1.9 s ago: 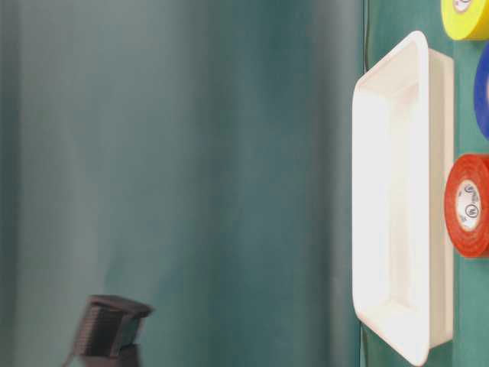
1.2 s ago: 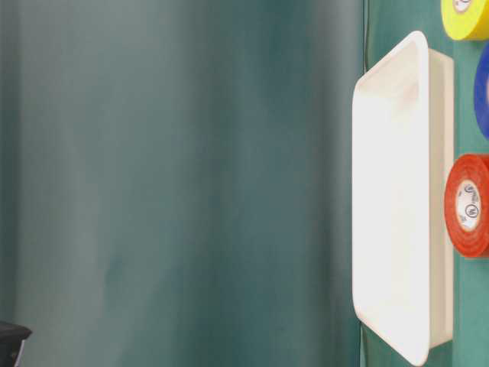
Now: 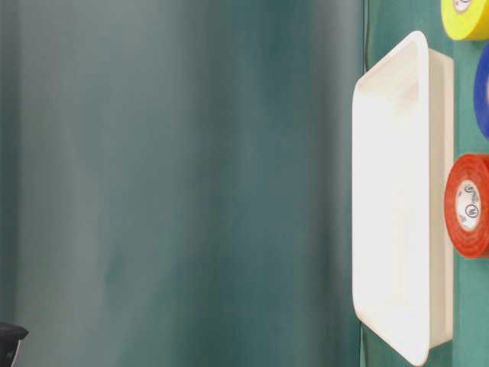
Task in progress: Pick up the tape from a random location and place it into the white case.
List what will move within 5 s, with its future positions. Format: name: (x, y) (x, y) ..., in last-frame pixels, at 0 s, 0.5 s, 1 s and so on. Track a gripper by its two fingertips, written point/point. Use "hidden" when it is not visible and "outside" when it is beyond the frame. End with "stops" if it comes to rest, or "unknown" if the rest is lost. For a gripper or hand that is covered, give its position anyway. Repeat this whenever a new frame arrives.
black tape roll: hidden hidden hidden (222, 346) (216, 298) (209, 250) (208, 208) (211, 205) (214, 206) (289, 206) (346, 208)
black robot gripper: outside outside outside outside outside outside (212, 210)/(211, 216) (215, 206)/(214, 212) (218, 207)/(216, 212) (292, 208)/(290, 213) (350, 210)/(347, 214)

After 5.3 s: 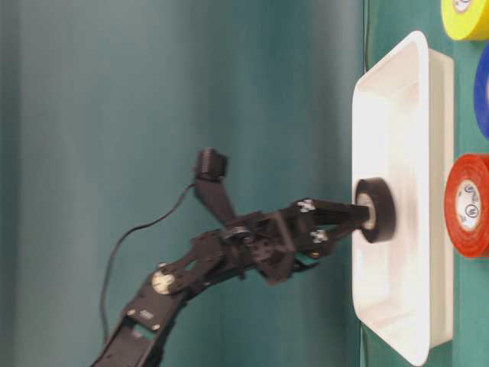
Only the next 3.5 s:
black tape roll: (375, 209) (396, 211) (407, 209) stops
black robot gripper: (380, 212)/(377, 216) (399, 213)/(396, 216) (406, 212)/(403, 215) (391, 215)/(388, 218) (322, 224)/(319, 228) (277, 231)/(274, 235) (256, 233)/(253, 238) (254, 233)/(251, 238)

